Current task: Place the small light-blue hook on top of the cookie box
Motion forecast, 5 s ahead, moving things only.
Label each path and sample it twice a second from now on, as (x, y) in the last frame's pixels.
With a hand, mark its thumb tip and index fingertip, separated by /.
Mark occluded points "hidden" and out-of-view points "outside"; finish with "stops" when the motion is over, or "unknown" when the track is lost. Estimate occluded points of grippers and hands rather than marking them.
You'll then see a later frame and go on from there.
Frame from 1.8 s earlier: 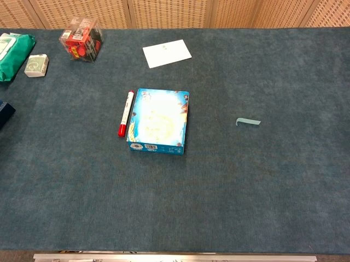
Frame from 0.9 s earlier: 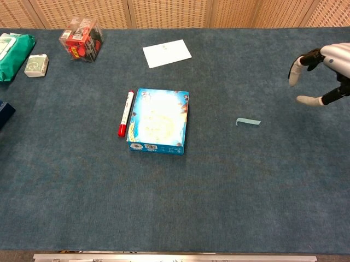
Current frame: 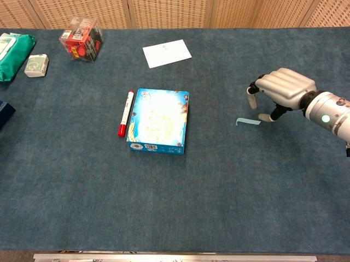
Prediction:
small light-blue hook-shaped strip: (248, 121) (248, 121) (248, 121) (247, 121) (247, 120) (249, 109) (223, 97) (197, 106) (182, 110) (174, 109) (171, 108)
right robot hand: (259, 116)/(254, 108) (252, 120)/(248, 113) (249, 123)/(246, 117) (249, 123)/(247, 118) (250, 121)/(249, 118) (251, 108)/(250, 106) (225, 96)/(224, 94) (199, 104)/(197, 102) (184, 109)/(182, 107) (176, 108)/(174, 105) (172, 106)/(154, 97)

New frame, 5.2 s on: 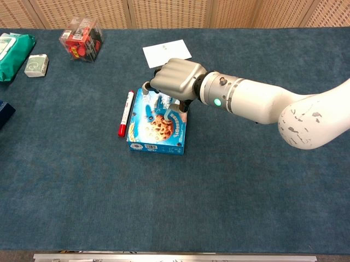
small light-blue hook-shaped strip: (170, 109) (163, 107) (160, 105) (157, 105) stops
left robot hand: outside outside outside outside outside outside (31, 88)/(56, 60) (69, 90)/(95, 77) (97, 87)/(121, 91) (122, 93)/(143, 98) (133, 100)/(151, 106)
right robot hand: (170, 106)/(145, 93) (164, 104)/(128, 81) (161, 103)/(124, 76) (156, 102)/(118, 73) (164, 91)/(126, 57) (212, 56)/(180, 15) (258, 41)/(235, 0) (265, 38)/(241, 0) (259, 46)/(234, 0) (258, 48)/(235, 2) (262, 47)/(241, 0)

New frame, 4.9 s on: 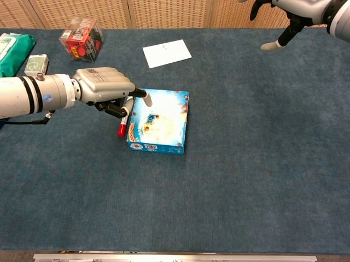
left robot hand: (132, 99)/(150, 105) (136, 104)/(154, 110) (138, 107)/(155, 112) (137, 111)/(155, 117) (137, 113)/(155, 118) (135, 111)/(154, 116) (134, 110)/(154, 115) (139, 112)/(158, 117) (138, 116)/(156, 122) (134, 115)/(153, 121) (135, 116)/(153, 122)
right robot hand: (261, 47)/(240, 1) (265, 46)/(244, 0) (267, 45)/(246, 0) (269, 43)/(248, 0) (271, 41)/(250, 0) (272, 41)/(252, 0) (272, 40)/(252, 0) (276, 40)/(256, 0) stops

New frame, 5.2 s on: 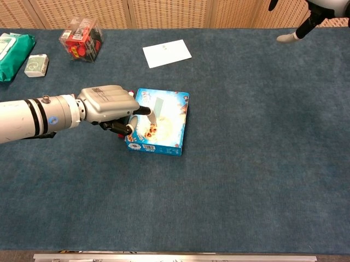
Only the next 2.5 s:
left robot hand: (136, 117)/(154, 123) (130, 116)/(148, 121) (116, 108)/(136, 112) (53, 68)/(73, 61) (1, 49)/(11, 31) outside
right robot hand: (277, 39)/(258, 0) (280, 38)/(260, 0) (284, 37)/(265, 0) (320, 45)/(307, 2) (343, 59)/(337, 4) outside

